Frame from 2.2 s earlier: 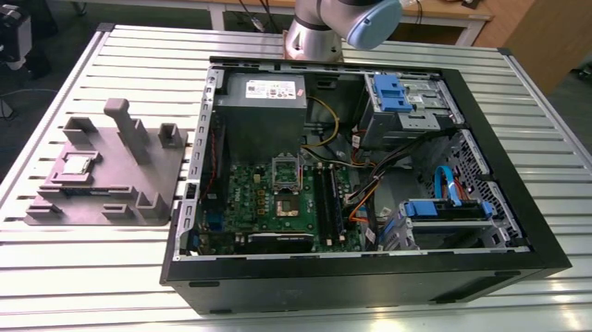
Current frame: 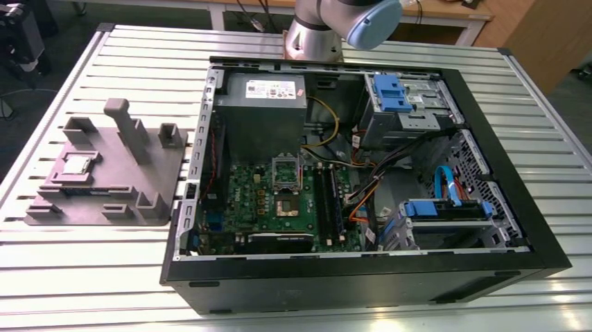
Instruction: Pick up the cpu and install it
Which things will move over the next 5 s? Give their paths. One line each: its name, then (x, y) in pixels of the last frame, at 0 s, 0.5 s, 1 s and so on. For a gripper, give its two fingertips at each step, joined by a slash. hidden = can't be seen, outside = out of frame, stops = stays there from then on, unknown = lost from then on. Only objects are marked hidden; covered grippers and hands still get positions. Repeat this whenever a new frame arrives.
gripper: (39, 89)/outside (40, 90)/outside (41, 92)/(1, 91) (43, 94)/(4, 93) (44, 96)/(5, 95) (45, 98)/(7, 97) (47, 100)/(8, 99) (49, 104)/(10, 103) (52, 107)/(14, 106) (53, 112)/(16, 111) (55, 116)/(19, 116)

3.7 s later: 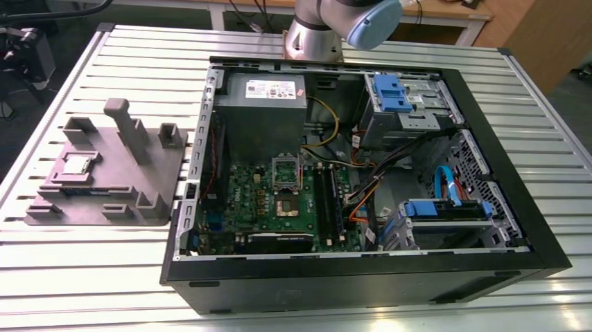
gripper: (50, 105)/(12, 104) (53, 109)/(15, 108) (54, 113)/(17, 113) (56, 117)/(20, 117) (57, 118)/(20, 118) (57, 118)/(20, 118) (57, 118)/(21, 118) (58, 120)/(22, 120) (60, 123)/(24, 123) (61, 125)/(25, 125) (62, 127)/(27, 128)

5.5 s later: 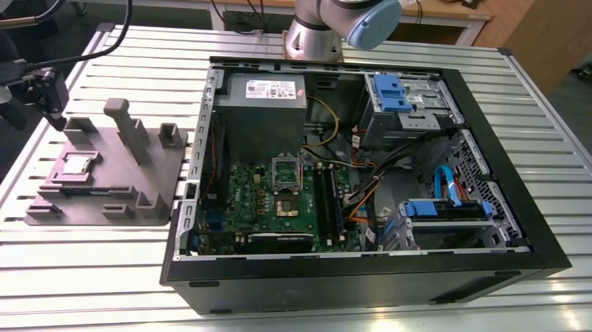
gripper: (65, 132)/(30, 132) (68, 135)/(34, 135) (71, 139)/(39, 138) (75, 142)/(43, 142) stops

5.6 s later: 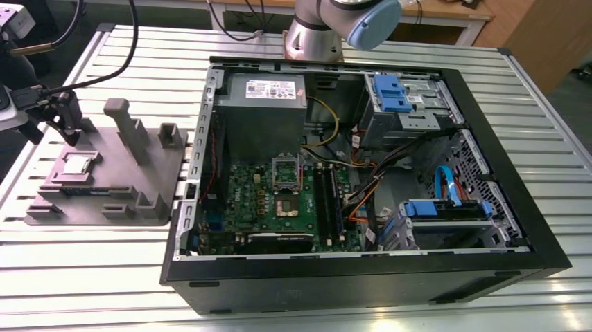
gripper: (78, 146)/(46, 145) (79, 148)/(47, 147) (80, 150)/(49, 149) (81, 154)/(50, 153) (82, 155)/(51, 155) (82, 155)/(51, 155) (82, 155)/(51, 155) (83, 156)/(52, 156) (84, 158)/(54, 158) (86, 161)/(56, 160) (89, 163)/(59, 163)

